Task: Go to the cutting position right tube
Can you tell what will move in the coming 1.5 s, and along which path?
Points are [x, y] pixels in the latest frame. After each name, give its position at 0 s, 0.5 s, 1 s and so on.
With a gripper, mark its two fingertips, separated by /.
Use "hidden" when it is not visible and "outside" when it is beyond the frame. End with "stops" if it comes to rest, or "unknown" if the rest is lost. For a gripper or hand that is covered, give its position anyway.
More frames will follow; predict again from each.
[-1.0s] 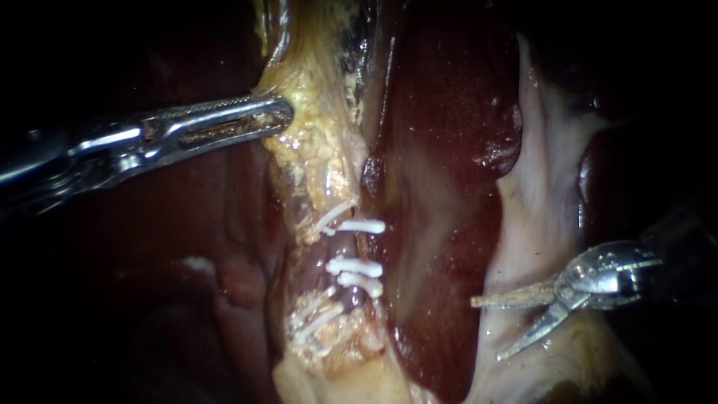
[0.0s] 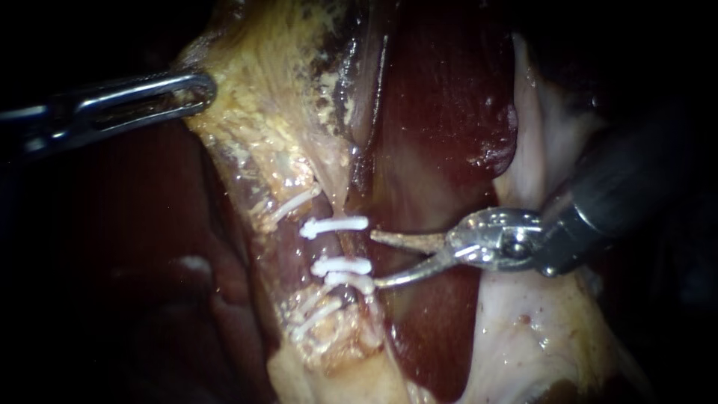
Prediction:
right gripper: [371, 235]/[374, 284] [350, 231]/[346, 275] [339, 242]/[331, 283] [311, 241]/[314, 283]

